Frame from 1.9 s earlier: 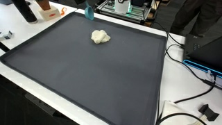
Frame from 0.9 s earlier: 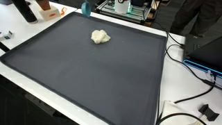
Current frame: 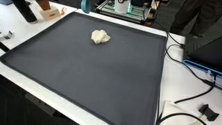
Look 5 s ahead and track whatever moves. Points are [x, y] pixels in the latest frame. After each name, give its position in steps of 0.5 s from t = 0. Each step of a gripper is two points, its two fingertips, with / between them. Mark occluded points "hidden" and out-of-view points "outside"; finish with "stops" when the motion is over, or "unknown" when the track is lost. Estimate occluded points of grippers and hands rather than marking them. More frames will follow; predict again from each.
teal measuring scoop: [86, 4] [87, 6] [94, 10] [97, 14] [97, 19] [98, 25] [98, 28] [98, 31] [98, 31] stops
gripper: outside outside [85, 1]/outside [88, 9]/[92, 1] [87, 16]/[90, 9] [88, 23]/[91, 16] [90, 27]/[92, 20] [90, 30]/[92, 24] [89, 30]/[91, 24] [89, 30]/[91, 25] [88, 32]/[90, 27]

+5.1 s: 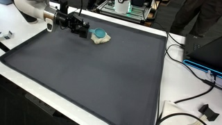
teal measuring scoop: [97, 32] [97, 32] [98, 32] [98, 31] [96, 27] [96, 20] [92, 17] [88, 14] [84, 13] [82, 15] [81, 15]
gripper: [88, 33]/[90, 28] [88, 32]/[90, 28] [89, 31]/[91, 26] [89, 30]/[92, 24] [87, 26]/[90, 20] [86, 16]/[89, 9] [84, 6]/outside [80, 1]/outside [76, 0]/outside [75, 2]/[85, 2] [75, 2]/[85, 2]

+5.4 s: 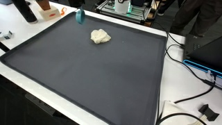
teal measuring scoop: [80, 15] [74, 19] [69, 19] [70, 15] [71, 19] [72, 22] [72, 22] [72, 21] [71, 19] [74, 19] [78, 20]
gripper: [74, 2]/[84, 3] [71, 6]/[79, 11] [69, 8]/[75, 17] [73, 8]/[77, 17] [75, 14]/[79, 22] [76, 17]/[80, 25] [75, 17]/[80, 25] [74, 15]/[80, 23] [72, 11]/[79, 18] [74, 9]/[82, 16] [78, 9]/[87, 14]

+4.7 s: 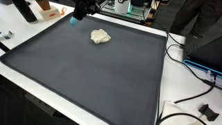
teal measuring scoop: [75, 19] [79, 20] [83, 22] [88, 24] [93, 26] [96, 27] [99, 26] [104, 24] [107, 25] [108, 27] [107, 28]
gripper: [76, 9]/[84, 15] [78, 9]/[88, 14] [81, 10]/[91, 14] [85, 13]/[95, 15] [89, 16]/[98, 15] [91, 18]/[99, 15] [92, 17]/[100, 14] [96, 16]/[103, 11] [100, 19]/[105, 13] [100, 22]/[105, 16] [99, 23]/[104, 17]

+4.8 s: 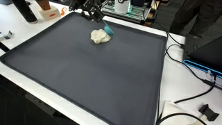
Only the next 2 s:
teal measuring scoop: [108, 28] [106, 27] [102, 25] [99, 20] [99, 16]
gripper: [99, 23]/[105, 17] [98, 22]/[104, 16] [94, 18]/[100, 13] [93, 10]/[100, 7] [94, 2]/[102, 1]

